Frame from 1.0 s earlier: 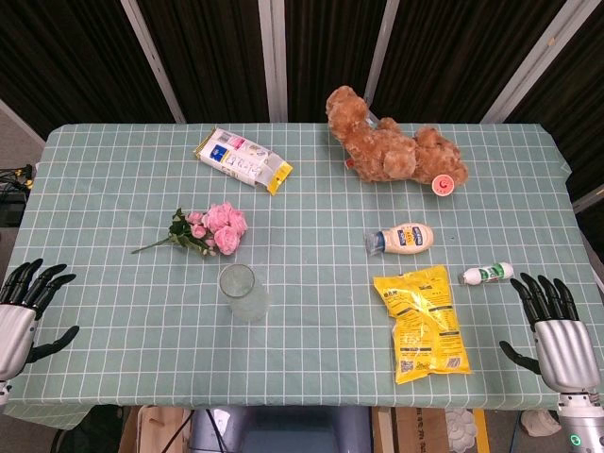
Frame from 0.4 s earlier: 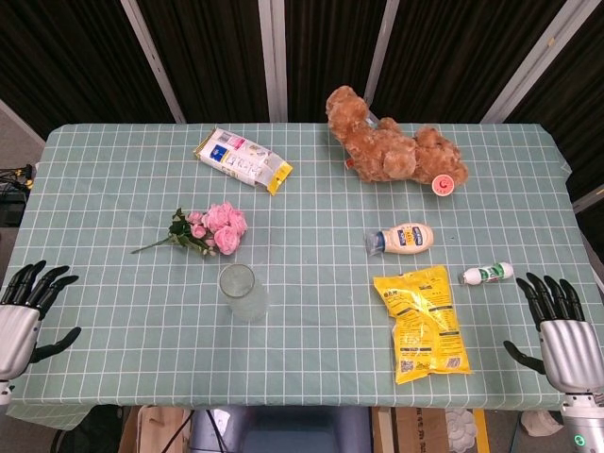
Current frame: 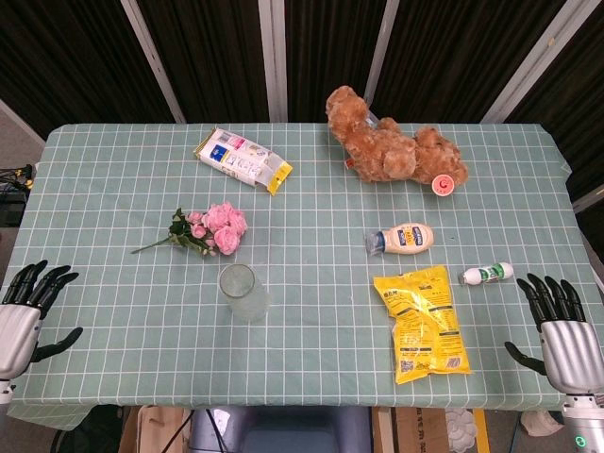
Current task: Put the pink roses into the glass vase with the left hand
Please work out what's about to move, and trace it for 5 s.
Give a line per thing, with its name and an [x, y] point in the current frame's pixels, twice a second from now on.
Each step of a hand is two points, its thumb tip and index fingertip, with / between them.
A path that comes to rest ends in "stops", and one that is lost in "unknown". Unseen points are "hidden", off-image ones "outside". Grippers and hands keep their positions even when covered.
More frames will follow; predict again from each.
pink rose bouquet: [204, 231] [204, 231] [204, 231] [204, 231] [204, 231] [207, 233] [215, 234] [187, 214] [129, 188] [151, 202] [205, 225]
left robot hand: [81, 328]/[78, 274] [107, 304]/[107, 242] [156, 281]/[157, 222] [194, 263]/[193, 206] [206, 258]/[203, 204] [213, 258]/[212, 208] [220, 250]/[219, 212] [200, 236]/[196, 201] [159, 219]/[155, 191] [183, 233]/[180, 205] [231, 256]/[229, 228]
right robot hand: [506, 344]/[518, 279] [503, 344]/[516, 280] [504, 344]/[515, 281] [503, 343]/[515, 280] [501, 343]/[510, 280] [499, 343]/[507, 280] [497, 344]/[505, 281] [496, 345]/[505, 283] [493, 347]/[502, 284] [496, 347]/[506, 283] [500, 346]/[512, 281]

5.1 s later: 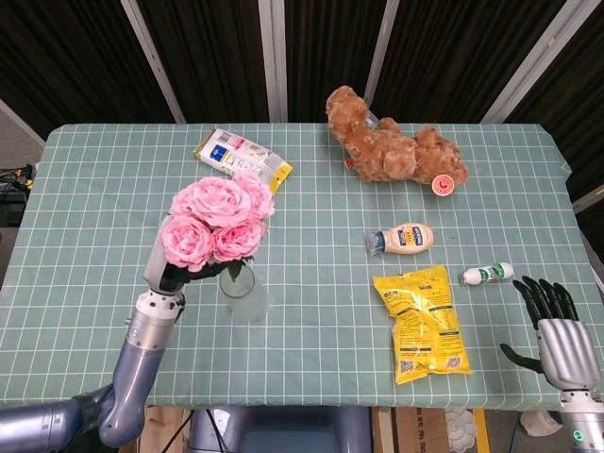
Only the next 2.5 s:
pink rose bouquet: [216, 229] [238, 251] [244, 266] stops
left robot hand: [241, 260]/[239, 232] [242, 283]/[251, 234] [234, 298]/[247, 220] [215, 292]/[219, 213] [134, 302]/[134, 235] [82, 330]/[79, 272]
right robot hand: [501, 345]/[513, 281] [503, 345]/[517, 280] [503, 345]/[517, 281] [500, 346]/[513, 282] [498, 348]/[509, 283] [495, 350]/[500, 286]

